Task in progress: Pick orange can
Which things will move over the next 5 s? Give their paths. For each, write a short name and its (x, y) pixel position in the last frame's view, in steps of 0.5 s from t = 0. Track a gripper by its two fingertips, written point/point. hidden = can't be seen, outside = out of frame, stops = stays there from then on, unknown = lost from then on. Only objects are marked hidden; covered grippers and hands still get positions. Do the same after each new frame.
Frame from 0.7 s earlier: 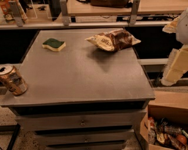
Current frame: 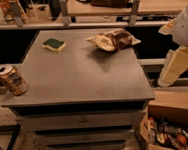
robot gripper: (162, 84)/(159, 31) (132, 87)/(127, 34) (103, 90)/(95, 38) (82, 93)/(73, 41) (67, 91)/(60, 42) (54, 86)/(50, 42) (36, 81)/(37, 44) (25, 85)/(25, 51) (14, 88)/(13, 57) (7, 88)/(7, 65) (6, 85)/(9, 69)

